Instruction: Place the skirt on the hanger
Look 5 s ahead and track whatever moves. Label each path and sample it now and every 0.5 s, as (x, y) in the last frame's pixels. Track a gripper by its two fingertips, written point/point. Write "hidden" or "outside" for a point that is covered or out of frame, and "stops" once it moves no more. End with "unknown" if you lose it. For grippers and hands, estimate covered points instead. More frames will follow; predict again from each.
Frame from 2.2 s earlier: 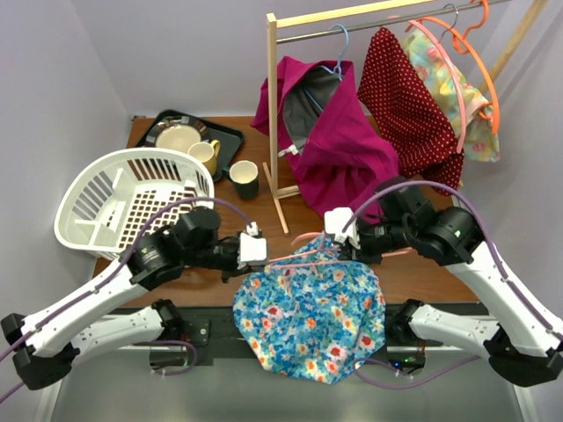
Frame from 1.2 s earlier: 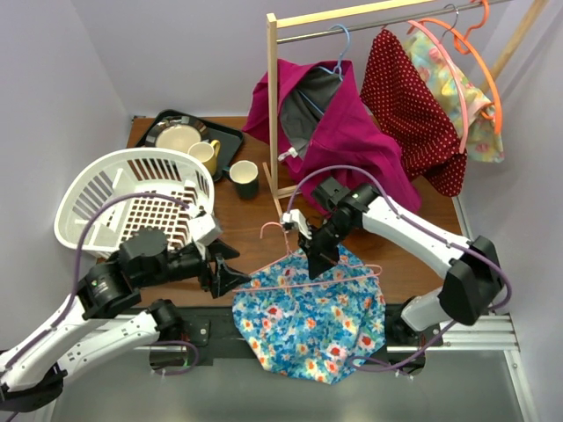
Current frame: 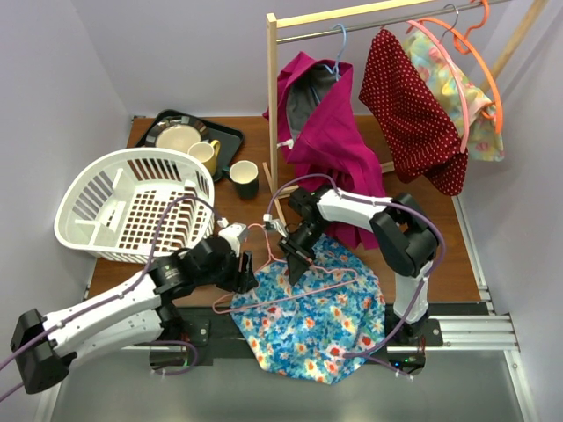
blue floral skirt: (311, 312) (311, 312) (311, 312) (311, 311) (312, 310) (309, 302) (307, 282) (306, 264) (308, 257) (311, 255) (311, 253)
pink wire hanger: (281, 276) (281, 276) (280, 274) (279, 273) (279, 272) (291, 255) (306, 248) (318, 241) (325, 235) (327, 232) (325, 229)
robot's left gripper: (242, 278)/(257, 283) (237, 287)/(252, 291) (235, 273)/(253, 276) (236, 290)/(250, 293) (245, 291)/(246, 291) (263, 280)/(263, 280) (274, 298)/(274, 298) (287, 336)/(287, 336) (269, 284)/(272, 289) (262, 281)/(276, 298) (301, 263)/(323, 284)
robot's right gripper: (292, 284)/(292, 283) (291, 284)/(291, 283) (289, 282)/(289, 282) (290, 280)/(290, 280) (290, 280)/(290, 279) (296, 268)/(296, 268) (316, 260)/(316, 259) (323, 249)/(324, 248) (330, 253)/(330, 252) (332, 241)/(332, 240) (328, 240)/(328, 239)

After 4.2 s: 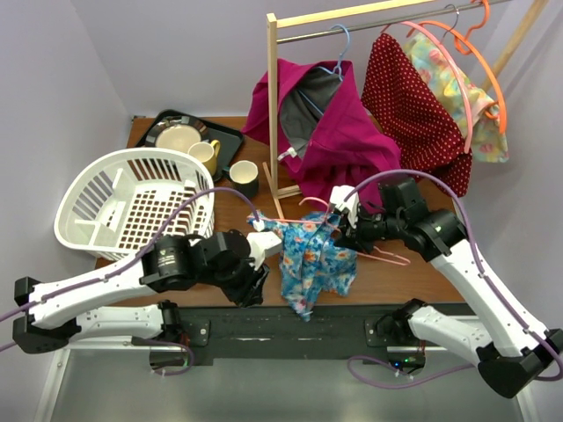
pink wire hanger: (327, 234) (326, 231) (325, 228) (325, 225) (326, 222) (328, 221) (328, 222) (326, 228) (328, 226) stops
robot's left gripper: (254, 291)/(262, 301) (297, 272)/(313, 294) (293, 251)/(317, 269) (292, 245)/(316, 262) (307, 245)/(307, 245) (316, 253)/(316, 253) (330, 293)/(330, 293) (304, 307)/(304, 307) (302, 295)/(310, 328) (323, 260)/(349, 288) (312, 263)/(328, 274)

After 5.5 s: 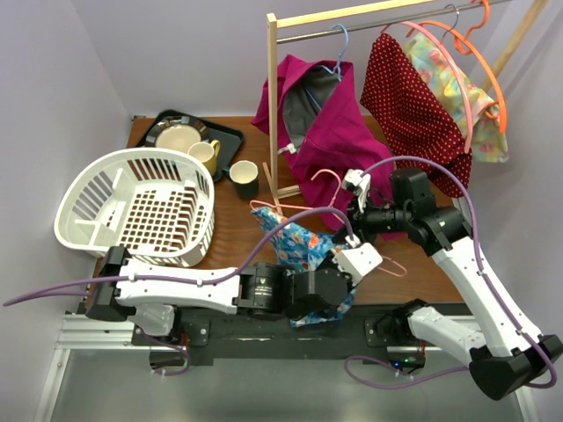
blue floral skirt: (312, 265) (341, 284) (350, 286) (352, 288) (349, 292) (350, 291) (350, 292) (350, 293) (349, 296) (345, 292) (340, 285)
pink wire hanger: (329, 224) (326, 227) (329, 233) (332, 244) (334, 261) (333, 264) (333, 266) (331, 268) (331, 271) (329, 270) (326, 268)
robot's left gripper: (353, 272)/(353, 272) (410, 302)/(410, 302) (354, 268)/(365, 305) (278, 207)/(303, 239) (244, 192)/(273, 204) (273, 259)/(288, 267) (275, 269)/(287, 275) (273, 265)/(288, 271) (279, 285)/(292, 292) (289, 292)/(289, 292) (287, 253)/(287, 253)
robot's right gripper: (333, 239)/(333, 238) (332, 241)/(332, 240) (336, 245)/(336, 244) (338, 255)/(338, 254) (345, 272)/(345, 271) (344, 274)/(344, 273) (343, 274)/(343, 273) (342, 274)/(342, 274) stops

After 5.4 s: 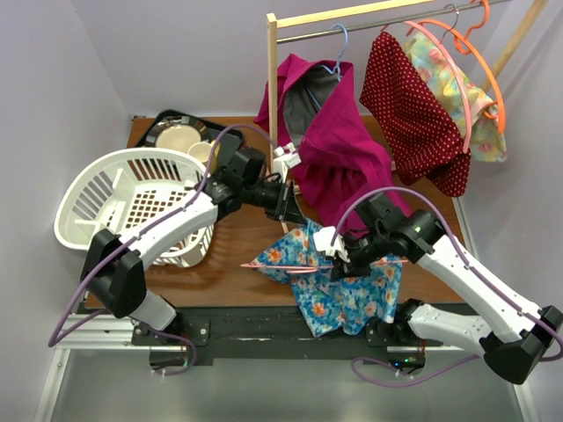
blue floral skirt: (335, 279) (323, 269) (319, 275) (320, 267) (320, 257) (314, 252) (309, 247) (298, 243) (308, 278) (312, 286) (312, 253)
pink wire hanger: (324, 266) (315, 267) (313, 259) (318, 244) (323, 240) (323, 246) (323, 252) (322, 262) (322, 268) (322, 249) (322, 220)
robot's left gripper: (306, 223)/(306, 223) (309, 203)/(309, 203) (274, 202)/(282, 203) (207, 190)/(229, 199) (226, 222)/(246, 224) (241, 233)/(241, 233) (262, 182)/(263, 182) (266, 171)/(266, 171) (262, 182)/(267, 182) (202, 173)/(224, 177) (222, 239)/(236, 243)
robot's right gripper: (332, 278)/(331, 277) (322, 278)/(322, 278) (320, 270)/(320, 269) (328, 251)/(328, 250) (329, 254)/(329, 253) (329, 256)/(329, 255) (332, 273)/(332, 272) (334, 283)/(334, 282) (334, 285)/(333, 284) (329, 262)/(329, 261) (325, 239)/(325, 238)

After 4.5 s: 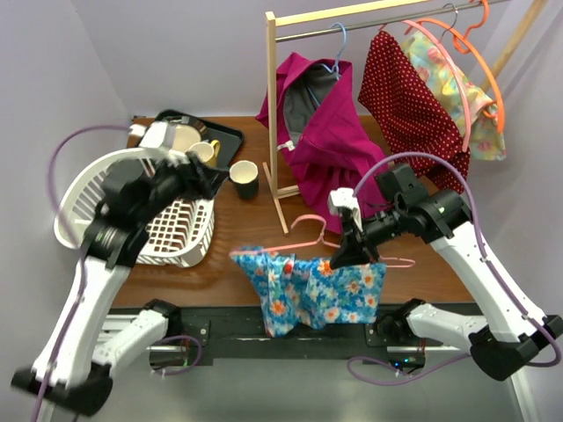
blue floral skirt: (312, 288) (312, 253) (311, 245) (310, 247) (311, 246) (312, 245) (307, 245) (314, 249) (311, 245) (315, 227) (317, 221)
pink wire hanger: (322, 251) (322, 221) (322, 212) (323, 211) (324, 211) (325, 211) (328, 213) (332, 223) (333, 212) (330, 193) (331, 192)
robot's left gripper: (205, 169)/(228, 173) (221, 239)/(235, 244) (258, 243)/(273, 252) (253, 224)/(272, 236) (241, 220)/(259, 230) (264, 227)/(266, 228) (258, 209)/(258, 209) (255, 220)/(257, 221) (235, 209)/(249, 218) (297, 262)/(312, 292) (327, 259)/(355, 285)
robot's right gripper: (330, 265)/(330, 264) (325, 240)/(325, 240) (324, 232)/(324, 232) (326, 230)/(326, 230) (327, 232)/(327, 231) (328, 233)/(328, 233) (332, 232)/(332, 232) (336, 242)/(336, 242) (333, 232)/(333, 232) (324, 210)/(325, 210) (323, 209)/(323, 209)

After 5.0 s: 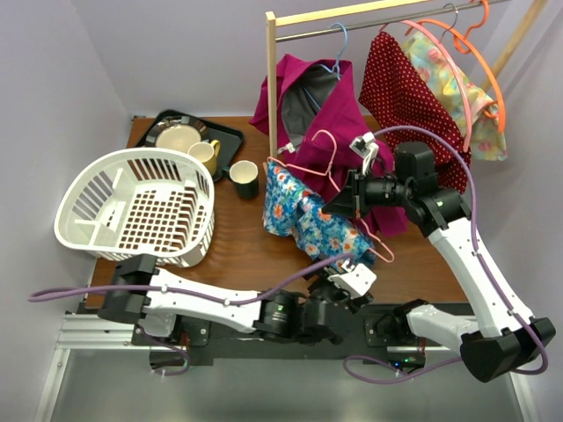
blue floral skirt: (317, 221) (315, 221) (334, 237) (346, 249) (347, 253) (350, 253) (325, 249) (315, 248) (314, 240) (316, 229) (314, 229)
pink wire hanger: (331, 193) (332, 194) (333, 196) (336, 208) (335, 213) (334, 212) (336, 214) (338, 218) (340, 212) (341, 201) (340, 202)
robot's left gripper: (327, 257)/(354, 281) (345, 260)/(346, 262) (386, 293)/(386, 293) (286, 222)/(305, 236) (277, 234)/(296, 248) (297, 235)/(300, 237) (281, 223)/(281, 223) (256, 238)/(256, 238) (241, 229)/(259, 237) (282, 248)/(297, 272) (341, 262)/(367, 289)
robot's right gripper: (323, 209)/(323, 209) (325, 211)/(325, 211) (327, 211)/(327, 211) (336, 227)/(336, 226) (334, 232)/(334, 231) (332, 233)/(332, 232) (335, 232)/(335, 231) (345, 233)/(345, 232) (343, 232)/(343, 231) (339, 217)/(340, 217) (335, 219)/(336, 218)

